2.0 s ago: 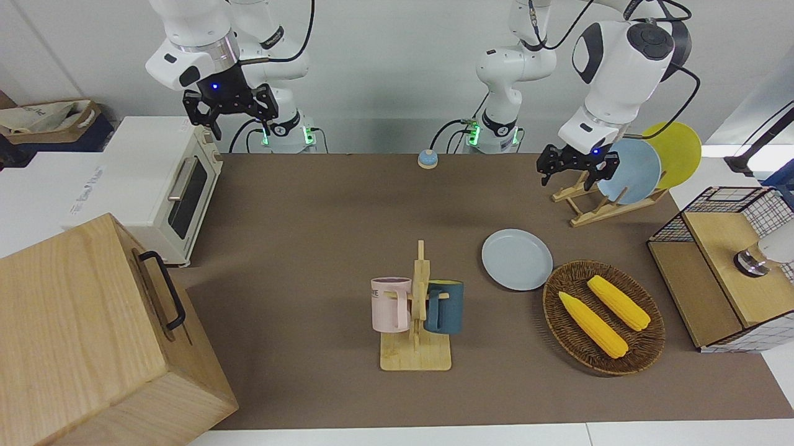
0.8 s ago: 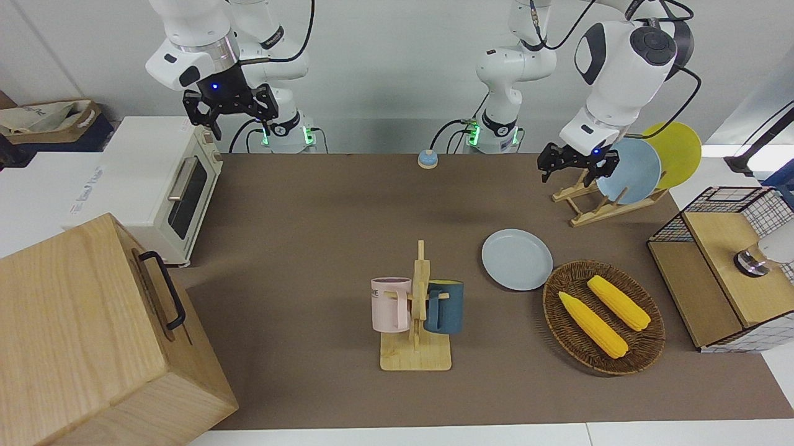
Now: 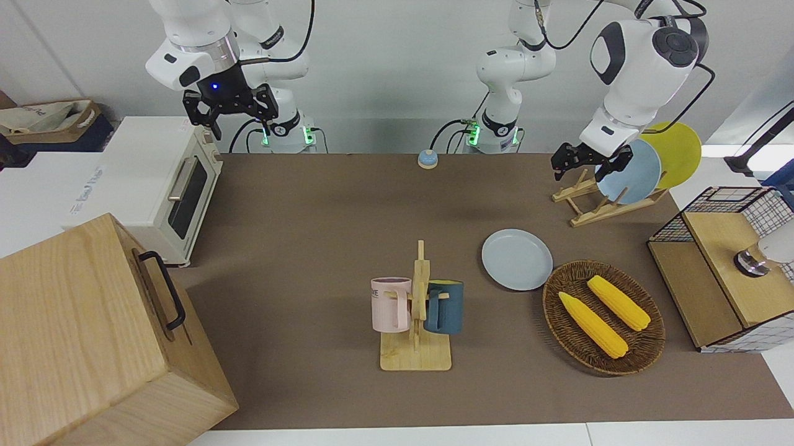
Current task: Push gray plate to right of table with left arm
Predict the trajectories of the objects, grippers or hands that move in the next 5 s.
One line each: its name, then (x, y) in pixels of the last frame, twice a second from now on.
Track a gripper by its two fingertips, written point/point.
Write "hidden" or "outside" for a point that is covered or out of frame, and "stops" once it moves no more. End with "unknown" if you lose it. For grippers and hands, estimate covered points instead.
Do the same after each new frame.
robot's left gripper: (558, 178)/(596, 179) (555, 180)/(590, 176) (550, 188)/(582, 179) (545, 202)/(571, 189) (542, 220)/(559, 202) (535, 228)/(546, 207) (524, 232)/(530, 210) (517, 238)/(519, 215) (516, 239)/(518, 216) (516, 238)/(517, 218) (515, 234)/(515, 228)

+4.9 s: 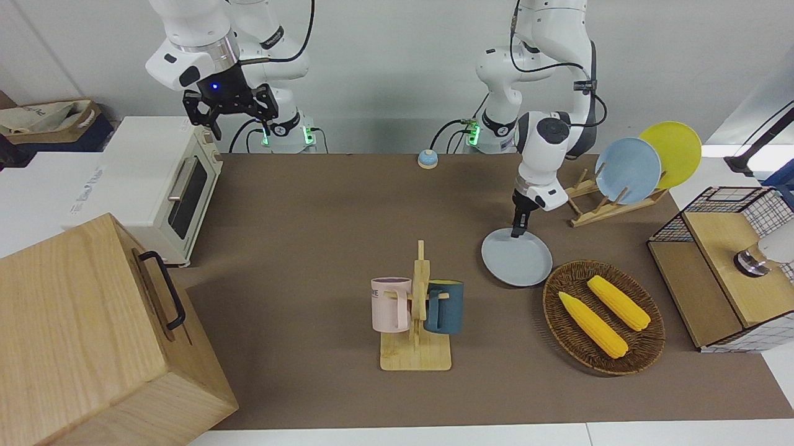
gray plate: (516, 256) (512, 255) (505, 254) (487, 251) (462, 247) (436, 243) (408, 241) (379, 239) (355, 235) (338, 230) (324, 227)
robot's left gripper: (515, 236)/(516, 225) (515, 232)/(516, 230) (514, 231)/(514, 231) (493, 229)/(493, 228) (471, 224)/(472, 224) (442, 221)/(442, 220) (416, 218)/(416, 217) (388, 219)/(389, 218) (366, 214)/(366, 213) (351, 207)/(352, 207) (338, 207)/(339, 206)

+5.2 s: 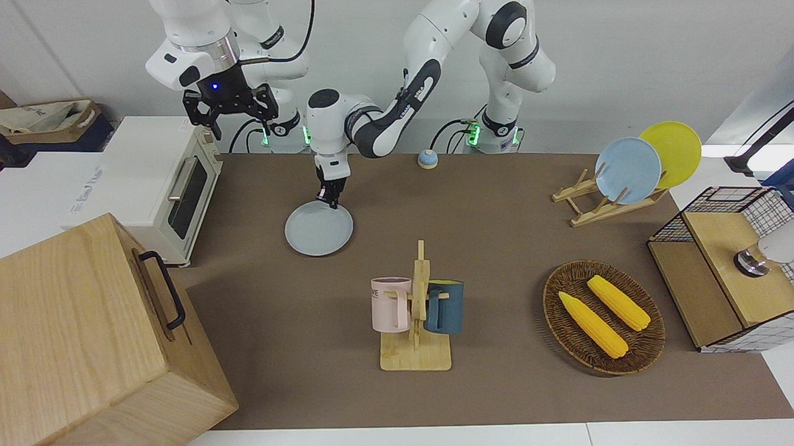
robot's left gripper: (334, 208)/(334, 207) (329, 211)/(334, 205) (330, 215)/(343, 198) (335, 214)/(355, 194) (358, 206)/(384, 187) (399, 191)/(431, 177) (446, 176)/(482, 165) (518, 158)/(559, 152) (580, 143)/(621, 142) (571, 138)/(610, 139) (561, 137)/(600, 143)

